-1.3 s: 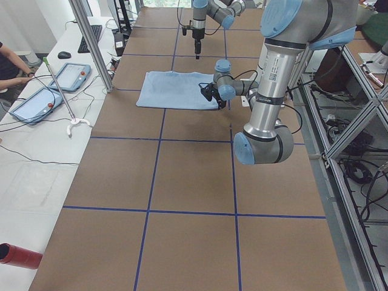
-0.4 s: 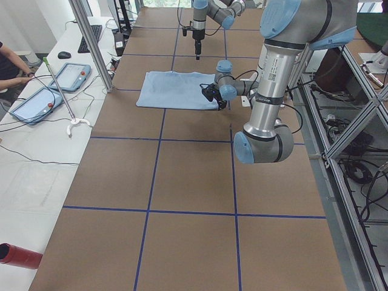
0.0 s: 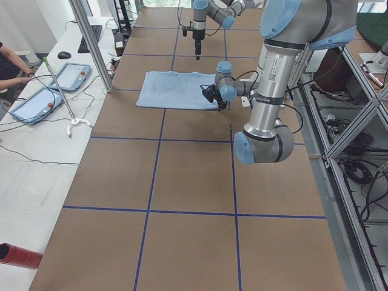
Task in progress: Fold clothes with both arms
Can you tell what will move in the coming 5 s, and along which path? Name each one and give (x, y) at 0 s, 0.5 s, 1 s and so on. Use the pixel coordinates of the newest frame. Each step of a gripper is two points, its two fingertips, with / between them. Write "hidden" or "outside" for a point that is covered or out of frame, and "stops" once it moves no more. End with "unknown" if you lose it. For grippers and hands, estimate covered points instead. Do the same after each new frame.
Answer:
robot's left gripper: (219, 111)/(212, 103) (219, 111)/(213, 104) (216, 107)/(215, 106) (218, 100)/(217, 100) (219, 96)/(218, 96) stops
robot's right gripper: (198, 61)/(197, 55) (198, 61)/(197, 55) (198, 60)/(197, 55) (200, 62)/(200, 57) (209, 72)/(212, 66) (214, 77)/(217, 70) (216, 79)/(220, 73) (216, 80)/(220, 74) (214, 80)/(218, 74) (213, 81)/(218, 74) (214, 80)/(215, 78)

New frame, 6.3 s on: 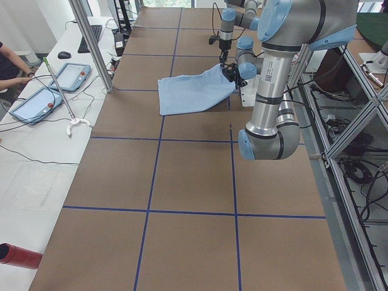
light blue cloth: (195, 92) (192, 93) (188, 94) (185, 95) (181, 95) stops
robot's left gripper: (236, 89)/(236, 89) (231, 86)/(231, 86) (211, 89)/(211, 89) (190, 95)/(189, 94) (164, 104)/(162, 102) (156, 111)/(151, 100) (142, 118)/(143, 105) (109, 151)/(120, 138) (109, 195)/(125, 178) (142, 218)/(154, 198) (149, 221)/(160, 200)
robot's right gripper: (222, 70)/(222, 69) (222, 70)/(223, 69) (199, 70)/(200, 70) (177, 76)/(177, 76) (164, 79)/(165, 77) (155, 74)/(161, 69) (152, 58)/(155, 52) (161, 25)/(160, 19) (177, 12)/(175, 8) (191, 4)/(190, 1) (194, 4)/(194, 1)

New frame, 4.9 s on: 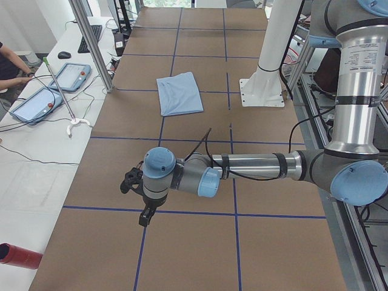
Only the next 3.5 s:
robot's left gripper: (147, 222)/(159, 201) (154, 218)/(164, 196) (163, 224)/(171, 202) (165, 224)/(170, 202) (167, 227)/(172, 204) (166, 215)/(172, 194) (168, 215)/(174, 194) (169, 215)/(175, 194)

